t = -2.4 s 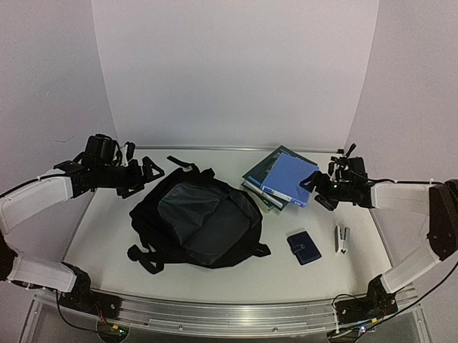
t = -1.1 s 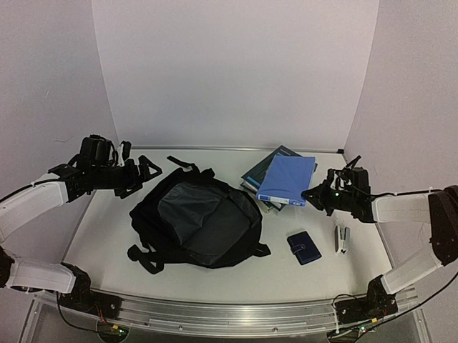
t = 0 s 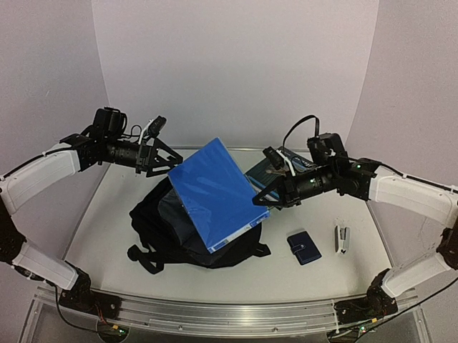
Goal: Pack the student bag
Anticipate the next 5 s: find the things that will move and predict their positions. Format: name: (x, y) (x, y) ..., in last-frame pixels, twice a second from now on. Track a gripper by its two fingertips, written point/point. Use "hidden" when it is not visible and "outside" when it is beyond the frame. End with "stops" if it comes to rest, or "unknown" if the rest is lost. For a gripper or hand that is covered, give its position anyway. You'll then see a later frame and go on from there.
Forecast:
blue binder: (218, 194) (209, 207) (210, 209) (206, 179) (213, 171) (213, 175) (215, 178) (233, 183) (238, 195) (243, 213) (246, 221)
robot's left gripper: (176, 168)/(182, 160) (190, 187)/(193, 182) (192, 188)/(192, 188) (183, 167)/(183, 167) (188, 159)/(188, 158) (189, 163)/(189, 163) (186, 179)/(192, 167) (150, 206)/(168, 191) (158, 216)/(169, 206) (170, 193)/(171, 193) (174, 176)/(174, 176)
robot's right gripper: (255, 202)/(255, 202) (249, 212)/(249, 212) (244, 204)/(251, 205) (251, 193)/(261, 201) (246, 189)/(251, 198) (244, 183)/(245, 186) (245, 183)/(245, 185) (258, 189)/(259, 191) (261, 197)/(261, 199) (265, 210)/(265, 212) (265, 221)/(267, 223)

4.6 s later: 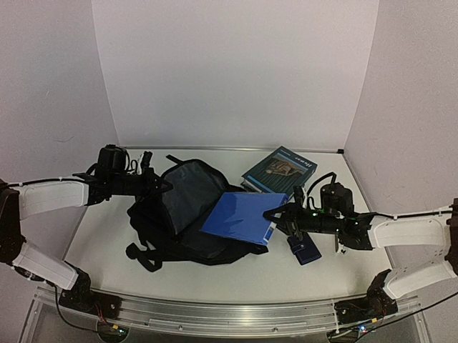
blue binder: (244, 217) (246, 222) (236, 212) (222, 205) (207, 203) (197, 206) (195, 208) (193, 208) (190, 209) (186, 209) (186, 210)
robot's left gripper: (171, 187)/(171, 187) (176, 173)/(176, 173) (177, 172)/(177, 171) (178, 172)/(178, 172) (192, 179)/(192, 179) (203, 180)/(203, 180) (184, 187)/(184, 186) (164, 204)/(165, 204) (159, 211)/(160, 211) (155, 217)/(156, 216) (145, 223)/(156, 213)
robot's right gripper: (265, 216)/(266, 218) (264, 220)/(265, 223) (254, 209)/(255, 212) (241, 203)/(242, 205) (223, 203)/(224, 205) (216, 208)/(222, 216) (226, 205)/(239, 214) (227, 206)/(236, 211) (222, 206)/(230, 210) (216, 206)/(224, 210) (230, 168)/(250, 178)

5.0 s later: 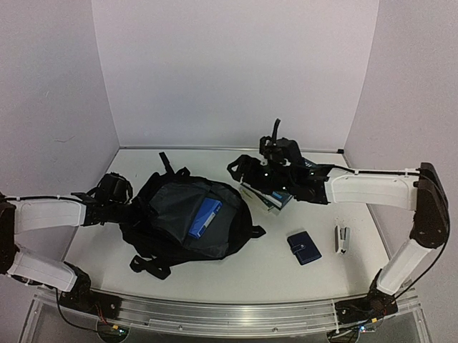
dark teal Humor book: (279, 175) (279, 175) (279, 175) (279, 175) (278, 175) (281, 171) (277, 154) (271, 140) (263, 136) (258, 139) (249, 154)
robot's left gripper: (145, 223)/(156, 213) (137, 215)/(157, 201) (129, 207)/(150, 192) (126, 205)/(147, 189) (125, 206)/(146, 191) (125, 206)/(146, 191) (167, 175)/(183, 162) (215, 164)/(227, 152) (221, 159)/(233, 146) (227, 152)/(232, 145) (226, 155)/(231, 149)
robot's right gripper: (230, 168)/(250, 178) (286, 177)/(305, 193) (286, 186)/(297, 206) (282, 191)/(289, 209) (280, 191)/(283, 201) (285, 187)/(286, 195) (289, 172)/(290, 180) (276, 164)/(278, 172) (270, 162)/(272, 171) (266, 163)/(267, 171) (265, 158)/(269, 176)

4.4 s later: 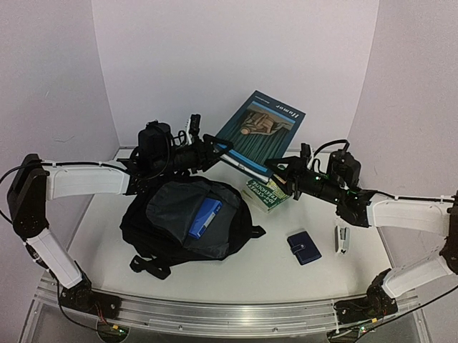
dark teal Humor book: (259, 137) (250, 152) (242, 166) (236, 180) (240, 193) (244, 201) (245, 197) (246, 194) (251, 195) (254, 200) (251, 209)
robot's left gripper: (226, 153)/(232, 145) (227, 152)/(231, 146) (208, 162)/(212, 158) (193, 185)/(195, 182) (192, 198)/(192, 194) (194, 195)/(193, 191) (194, 195)/(194, 192) (174, 188)/(187, 180) (140, 205)/(160, 193) (146, 214)/(159, 206) (157, 199)/(158, 198)
robot's right gripper: (266, 164)/(267, 172) (265, 158)/(268, 174) (288, 156)/(296, 175) (291, 159)/(301, 168) (280, 174)/(287, 184) (274, 187)/(275, 194) (272, 189)/(272, 192) (271, 185)/(272, 187) (281, 187)/(282, 190) (282, 193)/(283, 196) (279, 203)/(280, 206)

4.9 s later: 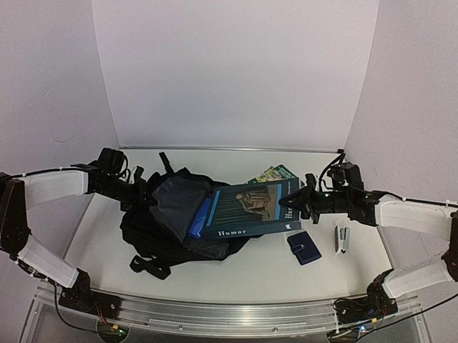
dark teal Humor book: (253, 209) (245, 210) (237, 210) (230, 211) (225, 210) (214, 208) (195, 207) (198, 208) (196, 210) (193, 212) (191, 213)
robot's left gripper: (156, 203)/(156, 203) (163, 186)/(163, 185) (166, 182)/(166, 181) (167, 181)/(167, 181) (168, 177)/(168, 177) (176, 176)/(177, 176) (196, 183)/(196, 182) (227, 188)/(227, 188) (218, 187)/(219, 187) (194, 196)/(194, 196) (189, 197)/(189, 196)
robot's right gripper: (280, 203)/(282, 205) (271, 207)/(272, 210) (262, 207)/(264, 210) (256, 207)/(257, 209) (253, 208)/(254, 210) (237, 205)/(239, 208) (215, 205)/(217, 207) (225, 209)/(226, 211) (223, 205)/(226, 209) (214, 212)/(224, 219) (223, 211)/(237, 217)

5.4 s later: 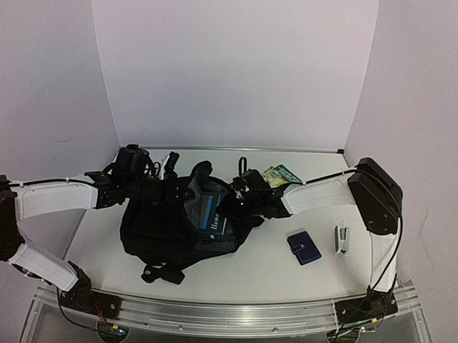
dark teal Humor book: (188, 212) (179, 213) stops
green 104-Storey Treehouse book: (273, 187) (273, 187) (273, 187) (273, 187) (273, 187) (273, 187) (273, 187) (273, 187) (275, 184) (280, 162) (272, 143)
robot's left gripper: (194, 196)/(194, 196) (200, 197)/(201, 197) (167, 201)/(167, 200) (149, 219)/(150, 218) (135, 215)/(154, 201) (129, 202)/(149, 187) (127, 200)/(147, 185) (126, 201)/(146, 185) (126, 201)/(146, 185) (141, 181)/(156, 167) (199, 171)/(212, 158)
robot's right gripper: (217, 211)/(227, 215) (207, 213)/(215, 216) (211, 203)/(227, 209) (239, 187)/(262, 192) (288, 182)/(307, 195) (297, 180)/(308, 195) (295, 184)/(302, 197) (293, 182)/(298, 192) (297, 175)/(298, 180) (304, 157)/(304, 161) (301, 125)/(301, 130)

